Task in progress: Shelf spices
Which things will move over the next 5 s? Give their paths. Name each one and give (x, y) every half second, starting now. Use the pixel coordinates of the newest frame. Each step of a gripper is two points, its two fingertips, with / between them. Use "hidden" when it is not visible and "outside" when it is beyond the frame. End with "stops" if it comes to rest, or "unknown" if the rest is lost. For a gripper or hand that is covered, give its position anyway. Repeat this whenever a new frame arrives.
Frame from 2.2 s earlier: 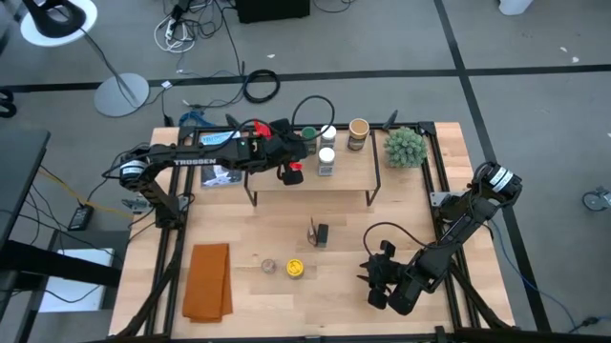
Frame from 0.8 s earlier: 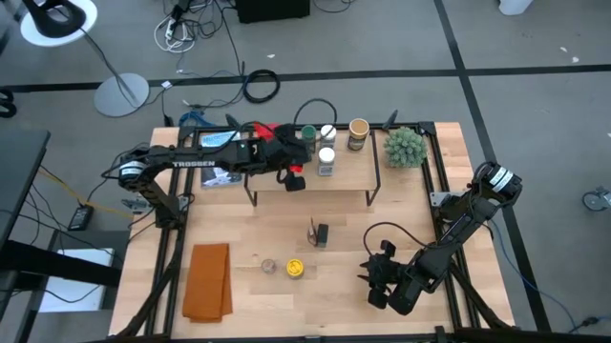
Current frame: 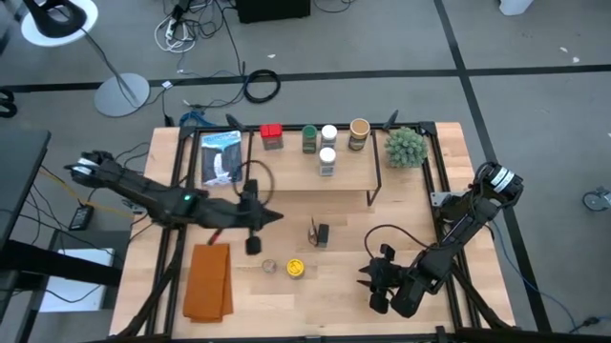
yellow-lid spice jar: (295, 269) (295, 269) (295, 269) (295, 269) hidden hidden hidden hidden (293, 246) (305, 207) hidden
robot's left gripper: (284, 215)/(284, 215) (264, 229)/(264, 229) (260, 223)/(260, 223) stops
robot's right gripper: (357, 281)/(359, 271) (337, 265)/(338, 255) (305, 251)/(304, 241) (289, 261)/(286, 249) (296, 280)/(286, 257) (297, 283)/(286, 258) (295, 277)/(287, 257) (296, 275)/(291, 260) (290, 252)/(290, 236) (311, 204)/(317, 189) (331, 176)/(343, 165)

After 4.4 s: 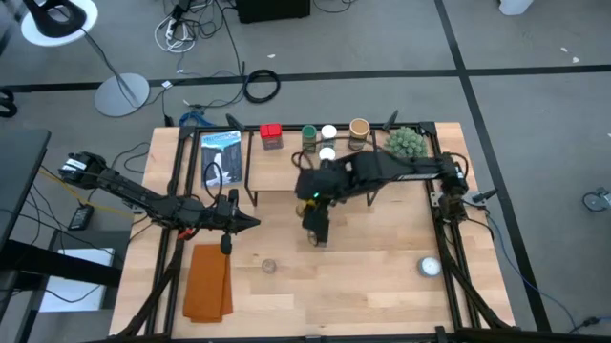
yellow-lid spice jar: (305, 207) hidden hidden hidden (360, 171) (359, 168) (358, 165) stops
robot's right gripper: (305, 210)/(310, 194) (331, 181)/(343, 170) (333, 173)/(345, 163) (357, 194)/(369, 182) (366, 169)/(380, 164) (353, 165)/(367, 158) (350, 160)/(364, 151) (353, 151)/(368, 143) (366, 170)/(378, 159) (349, 247)/(354, 230) (334, 257)/(338, 239)

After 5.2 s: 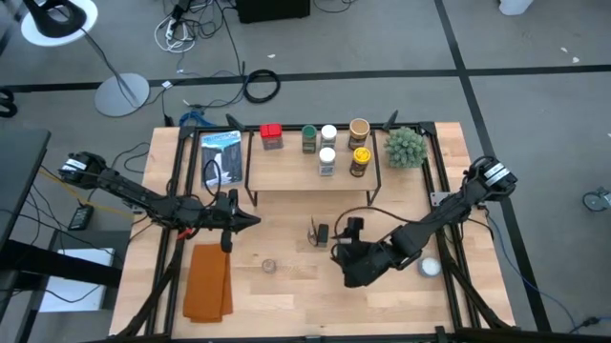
orange spice packet: (312, 232) (312, 232) (312, 232) (312, 232) (305, 231) (288, 212) (277, 178) (278, 157) hidden hidden hidden
robot's right gripper: (331, 258)/(332, 239) (322, 245)/(318, 230) (320, 230)/(311, 220) (318, 232)/(310, 226) (309, 227)/(307, 225) (292, 211)/(292, 211) (284, 159)/(284, 159) (286, 147)/(286, 147) (300, 147)/(300, 147) (302, 151)/(302, 151) (299, 154)/(300, 151)

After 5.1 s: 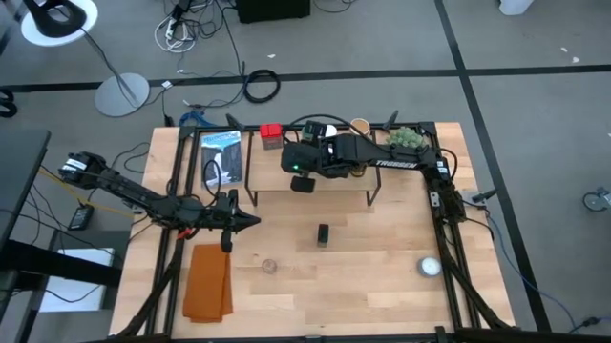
robot's right gripper: (297, 153)/(298, 150) (291, 152)/(293, 145) (288, 156)/(291, 144) (289, 162)/(294, 148) (296, 154)/(302, 142) (302, 154)/(302, 152) (292, 147)/(292, 147) (291, 146)/(291, 146) (292, 152)/(292, 150) (290, 152)/(292, 145) (307, 163)/(309, 149)

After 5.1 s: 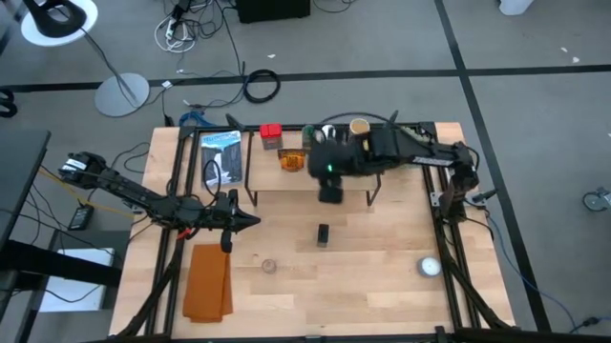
green spice tin with black lid: (323, 235) (323, 235) hidden hidden hidden hidden hidden hidden hidden hidden (304, 236)
robot's right gripper: (316, 175)/(318, 161) (341, 228)/(342, 215) (334, 244)/(331, 234) (326, 244)/(321, 236) (334, 237)/(319, 232) (328, 235)/(313, 231) (326, 235)/(319, 233) (316, 236)/(311, 230) (318, 241)/(314, 233) (317, 236)/(316, 228) (314, 236)/(316, 229)

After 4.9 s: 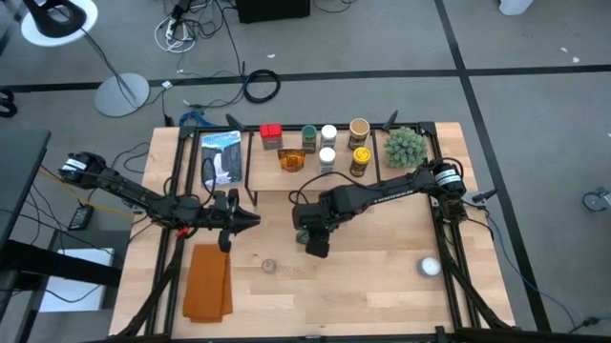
green spice tin with black lid: (305, 235) (301, 241) (300, 241) (300, 237) (294, 226) (292, 223) (290, 218) (288, 220) (284, 223) (287, 219) (289, 215)
robot's left gripper: (260, 218)/(260, 222) (261, 212)/(260, 226) (261, 215)/(258, 231) (265, 215)/(275, 233) (283, 235)/(292, 252) (287, 222)/(298, 239) (286, 218)/(301, 241) (289, 215)/(304, 236) (288, 210)/(303, 231) (284, 209)/(300, 229) (285, 211)/(298, 229)
robot's right gripper: (315, 235)/(317, 228) (311, 240)/(313, 232) (308, 240)/(311, 233) (313, 236)/(316, 229) (303, 223)/(307, 216) (302, 225)/(305, 218) (301, 217)/(305, 210) (299, 220)/(303, 214) (296, 224)/(300, 217) (296, 220)/(300, 214) (300, 216)/(305, 210)

